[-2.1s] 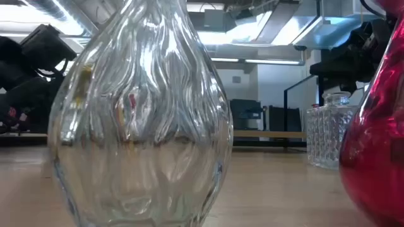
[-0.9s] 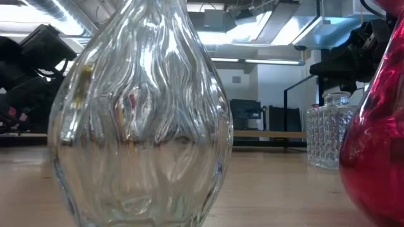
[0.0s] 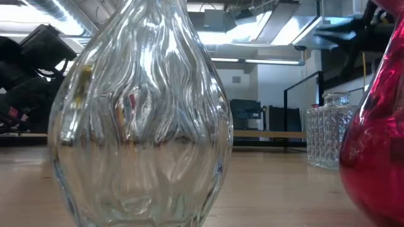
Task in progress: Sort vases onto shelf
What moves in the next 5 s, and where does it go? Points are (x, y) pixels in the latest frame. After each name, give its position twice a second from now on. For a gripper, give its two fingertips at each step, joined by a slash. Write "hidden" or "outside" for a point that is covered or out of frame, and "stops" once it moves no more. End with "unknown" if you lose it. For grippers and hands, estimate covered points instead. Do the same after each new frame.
robot's left gripper: (87, 152)/(83, 147) (118, 79)/(120, 60) outside outside outside (151, 2)/outside (150, 16)/(155, 11) (143, 25)/(148, 21) stops
robot's right gripper: (314, 32)/(314, 32) outside outside outside outside outside (304, 44)/(315, 43) (314, 85)/(321, 85) (312, 101)/(319, 100) (308, 102)/(315, 102) (309, 111)/(315, 111)

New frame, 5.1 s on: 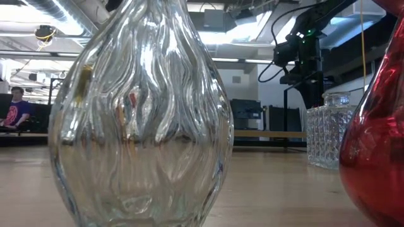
red ribbed glass bottle vase: (319, 128) (299, 106) (279, 85) (264, 71) (270, 90) (275, 107) (274, 109) stops
robot's left gripper: (143, 26)/(148, 21) (142, 26)/(148, 21) (146, 24)/(151, 19) (153, 26)/(158, 21) (156, 28)/(161, 23) (155, 28)/(161, 23) (154, 29)/(160, 24) (154, 29)/(160, 24) (155, 28)/(160, 24) (156, 28)/(161, 23) (161, 23)/(166, 19)
robot's right gripper: (310, 111)/(313, 111) (319, 102)/(320, 102) (302, 65)/(302, 65) (264, 59)/(264, 59) (264, 73)/(264, 73) (272, 89)/(272, 89) (269, 92)/(270, 93) (266, 87)/(271, 88) (258, 40)/(262, 46) outside outside

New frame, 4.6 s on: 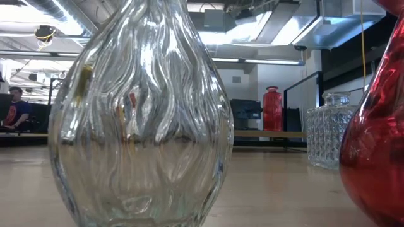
clear diamond-patterned vase: hidden hidden hidden (377, 74) (295, 53) (228, 58) (223, 87) (234, 99) (238, 105) (237, 108) (238, 108)
robot's left gripper: (156, 27)/(161, 23) (162, 22)/(166, 18) (162, 22)/(167, 17) (162, 22)/(167, 17) (162, 22)/(167, 17) (162, 22)/(167, 17) (160, 25)/(165, 20) stops
robot's right gripper: outside outside outside outside (298, 25)/(298, 25) (238, 45)/(238, 45) (223, 70)/(223, 70) (241, 83)/(241, 83) (239, 89)/(239, 89) (240, 90)/(241, 90) (240, 90)/(243, 91)

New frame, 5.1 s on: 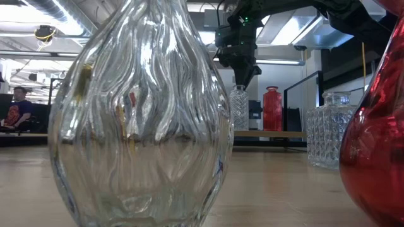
robot's left gripper: (159, 25)/(164, 20) (159, 25)/(164, 20) (159, 25)/(164, 20) (160, 35)/(164, 31) (161, 45)/(165, 40) (167, 41)/(171, 36) (166, 41)/(171, 36) (167, 40)/(172, 35) (168, 39)/(173, 34) stops
robot's right gripper: (240, 90)/(243, 92) (237, 84)/(240, 87) (232, 27)/(233, 34) outside outside outside outside outside outside outside outside

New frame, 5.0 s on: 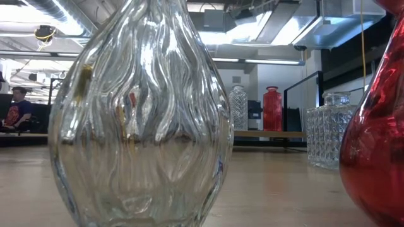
clear ribbed glass bottle vase: hidden (285, 52) (252, 81) (239, 95) (240, 100) (239, 103) stops
robot's right gripper: outside (290, 25)/(290, 25) (251, 58)/(251, 58) (240, 74)/(240, 74) (242, 77)/(242, 77) (241, 83)/(241, 83) (240, 83)/(242, 85) (244, 69)/(248, 72) (315, 21)/(316, 26) outside outside

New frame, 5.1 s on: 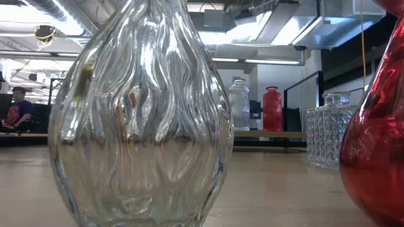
yellow glass vase: hidden hidden hidden (309, 40) (230, 48) hidden hidden hidden hidden hidden hidden
robot's left gripper: (169, 38)/(173, 34) (169, 38)/(173, 34) (171, 36)/(176, 31) (176, 17)/(172, 8) (178, 24)/(176, 21) (173, 28)/(173, 23) (173, 29)/(173, 24) (173, 29)/(173, 24) (173, 29)/(173, 24) (169, 63)/(171, 56) (185, 96)/(186, 96)
robot's right gripper: outside outside outside (338, 27)/(338, 27) (225, 26)/(225, 26) (198, 77)/(198, 77) (209, 98)/(209, 98) (209, 102)/(209, 103) (205, 98)/(209, 101) (207, 76)/(212, 80) (229, 20)/(233, 25)

